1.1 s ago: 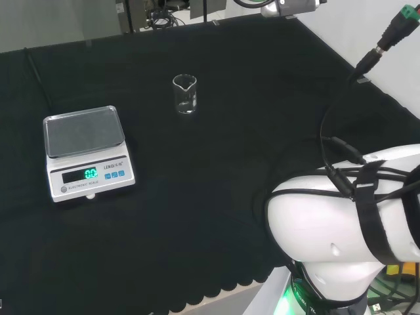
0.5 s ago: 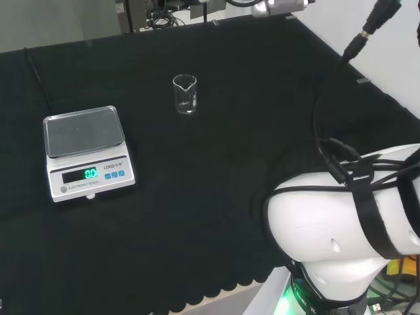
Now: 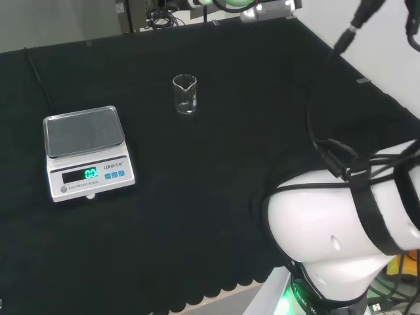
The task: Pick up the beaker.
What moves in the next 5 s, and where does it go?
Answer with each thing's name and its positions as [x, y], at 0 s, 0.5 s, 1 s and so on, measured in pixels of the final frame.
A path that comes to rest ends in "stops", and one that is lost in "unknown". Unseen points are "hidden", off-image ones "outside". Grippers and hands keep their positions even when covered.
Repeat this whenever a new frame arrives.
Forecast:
robot's hand: outside [186, 6] [183, 19] [177, 26] [175, 56] [175, 61] [173, 70] [175, 76] [178, 84] [186, 97] [185, 94]

